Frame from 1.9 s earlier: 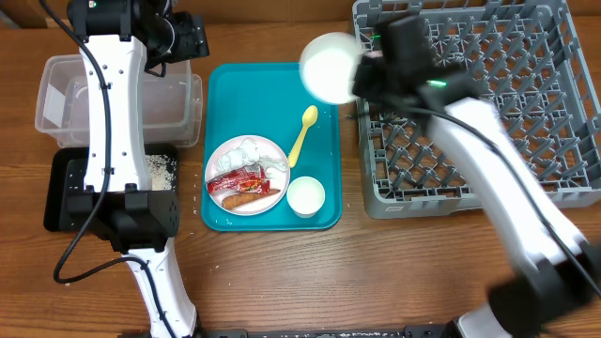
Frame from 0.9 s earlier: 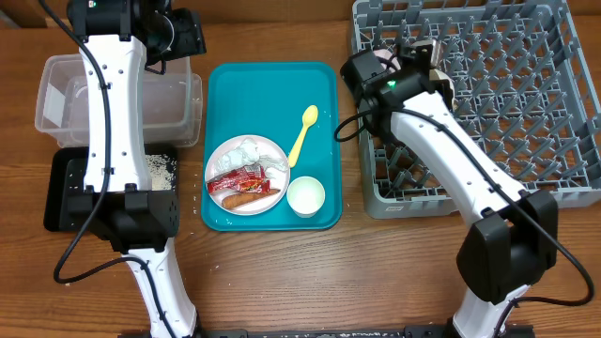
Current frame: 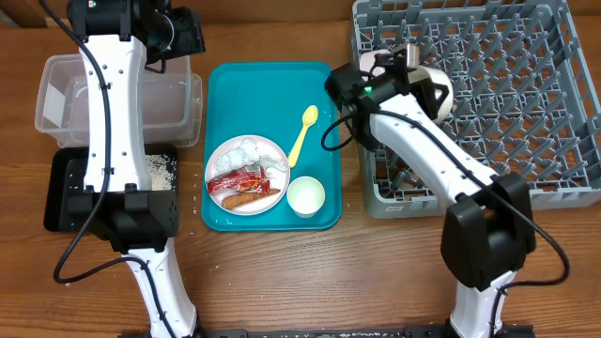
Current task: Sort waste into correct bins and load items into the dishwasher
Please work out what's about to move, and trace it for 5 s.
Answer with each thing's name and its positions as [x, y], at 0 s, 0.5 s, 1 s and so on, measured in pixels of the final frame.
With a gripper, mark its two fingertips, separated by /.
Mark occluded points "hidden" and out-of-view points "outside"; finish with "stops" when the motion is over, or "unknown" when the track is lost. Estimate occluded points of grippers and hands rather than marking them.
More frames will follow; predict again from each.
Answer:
white bowl: [431, 94] [425, 102] [419, 106] [406, 118] [393, 134] [390, 141] stops
red wrapper: [239, 180] [239, 180] [239, 180] [239, 180] [239, 180] [239, 180] [239, 180] [239, 180] [239, 180] [239, 177] [238, 167]
robot's left gripper: [172, 50]/[203, 42] [172, 50]/[203, 42] [172, 49]/[204, 41] [171, 49]/[204, 40] [171, 48]/[204, 40] [169, 53]/[202, 46] [159, 78]/[195, 73] [205, 136]/[236, 137] [232, 151]/[265, 165] [239, 157]/[261, 170] [250, 165]/[250, 165]
robot's right gripper: [446, 94]/[447, 94] [442, 100]/[442, 100] [431, 105]/[431, 105] [420, 118]/[425, 115] [374, 139]/[402, 116] [323, 107]/[370, 90] [285, 147]/[331, 134] [312, 107]/[361, 105] [376, 93]/[429, 98] stops

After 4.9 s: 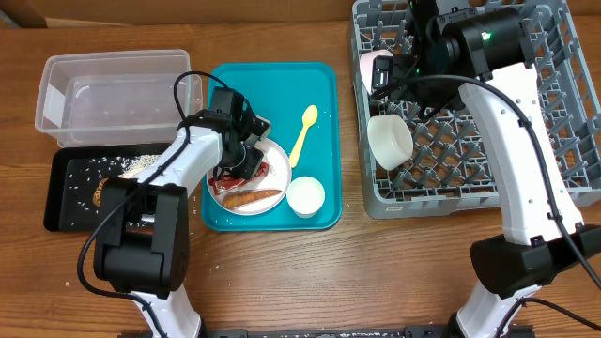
red wrapper: [239, 177] [234, 127] [164, 87] [151, 106] [153, 111] [152, 110] [152, 110] [152, 110] [152, 110] [152, 110] hidden
crumpled white napkin: [246, 161] [243, 116] [169, 79] [156, 94] [156, 100] stops
carrot: [251, 197] [251, 196] [251, 196] [251, 196] [251, 196] [251, 196] [251, 196] [251, 196] [245, 186] [244, 173] [181, 155]
robot's left gripper: [250, 167]/[250, 167] [248, 124]/[248, 124] [157, 66]/[157, 66] [136, 95]/[178, 85] [119, 73]/[168, 60] [178, 122]/[222, 123] [239, 168]/[271, 185] [241, 185]/[266, 204] [248, 182]/[254, 187] [247, 166]/[253, 169] [196, 131]/[204, 131]

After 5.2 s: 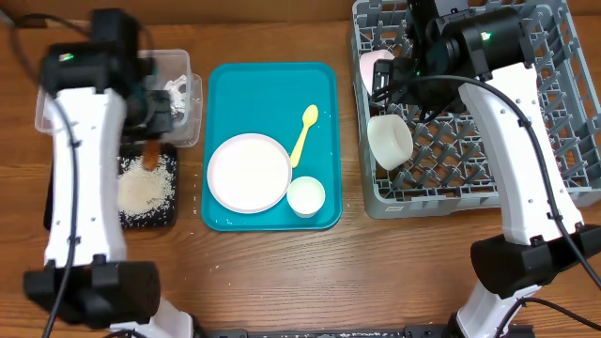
carrot: [151, 147] [132, 169] [139, 194] [140, 202] [140, 202] hidden [140, 202] stops
white cup: [305, 196] [305, 196] [305, 196] [305, 196] [305, 196] [305, 196] [305, 196] [307, 195] [307, 189] [276, 113] [271, 84]
robot's left gripper: [152, 135]/[159, 134] [107, 166]/[113, 163] [134, 196]/[138, 192] [134, 194]/[152, 177] [184, 136]/[207, 131] [282, 137]/[304, 146] [294, 175]/[307, 181] [289, 188]/[302, 193] [294, 185]/[294, 185] [260, 109]/[260, 109] [258, 82]/[258, 82]
robot's right gripper: [377, 98]/[430, 101] [377, 97]/[430, 101] [377, 97]/[430, 101] [377, 97]/[430, 101] [375, 95]/[428, 99] [371, 99]/[424, 103] [372, 101]/[424, 105] [372, 100]/[424, 104] [370, 100]/[422, 103] [324, 72]/[366, 70] [297, 78]/[313, 59]

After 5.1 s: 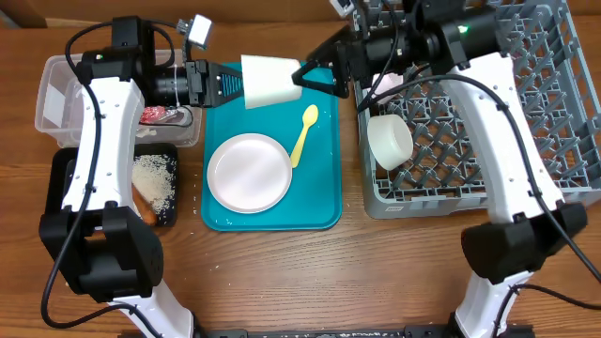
white cup: [270, 81] [269, 79] [269, 79] [276, 76] [310, 76] [384, 99] [435, 129] [450, 133] [447, 144] stops
robot's left gripper: [258, 81]/[258, 81] [258, 78]/[258, 78] [260, 78]/[260, 78] [261, 80]/[261, 80] [258, 100]/[260, 99] [261, 114]/[264, 114] [257, 114]/[260, 114] [257, 114]/[259, 115] [256, 114]/[259, 115] [254, 114]/[261, 115] [251, 113]/[263, 116]
robot's right gripper: [296, 81]/[308, 61] [294, 86]/[293, 68] [285, 90]/[285, 74] [284, 90]/[285, 76] [327, 60]/[342, 57] [402, 106]/[432, 112] [436, 123]/[468, 132] [447, 120]/[476, 129] [437, 134]/[465, 142] [426, 132]/[473, 146] [362, 103]/[405, 110]

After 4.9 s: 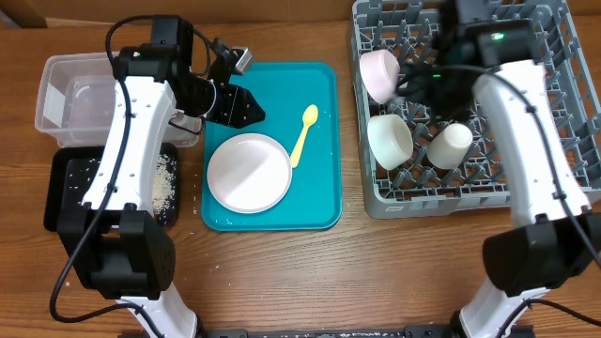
pale pink plate: [249, 173] [249, 173] [249, 173] [251, 174] [257, 174] [293, 136] [378, 80] [462, 23] [458, 42] [447, 65] [443, 77]
robot's left gripper: [253, 113]/[264, 116] [228, 109]/[245, 109] [220, 104]/[240, 102] [224, 117]/[243, 114] [223, 116]/[244, 113] [221, 116]/[247, 113] [220, 115]/[248, 112] [220, 112]/[248, 108] [219, 105]/[248, 102] stops
robot's right gripper: [387, 101]/[431, 111] [306, 142]/[331, 145] [287, 170]/[306, 173] [291, 181]/[300, 182] [295, 188]/[295, 188] [337, 134]/[337, 134] [430, 85]/[430, 85] [496, 54]/[496, 54] [482, 64]/[483, 64] [469, 84]/[470, 84] [428, 71]/[476, 79]

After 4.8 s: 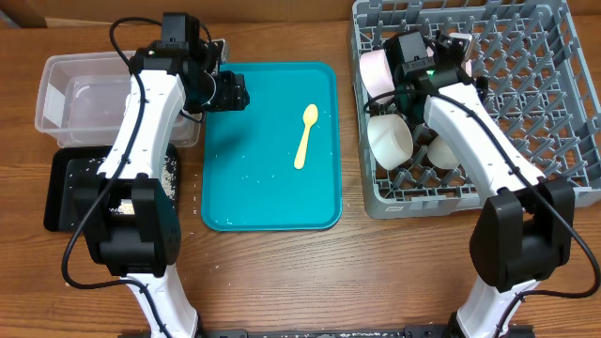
yellow spoon: [306, 135] [306, 135] [306, 135] [306, 135] [302, 135] [319, 134] [395, 126] [436, 149] [433, 182] [427, 195] [425, 196]
robot's left gripper: [219, 103]/[249, 100] [216, 101]/[248, 97] [194, 101]/[235, 96] stops
robot's right gripper: [440, 87]/[485, 95] [353, 48]/[394, 54] [298, 116]/[317, 118] [302, 130]/[314, 132] [306, 133]/[307, 133] [322, 136]/[323, 136] [394, 101]/[394, 101] [445, 147]/[445, 147] [447, 166]/[448, 172] [448, 164]/[452, 174] [459, 108]/[507, 148]

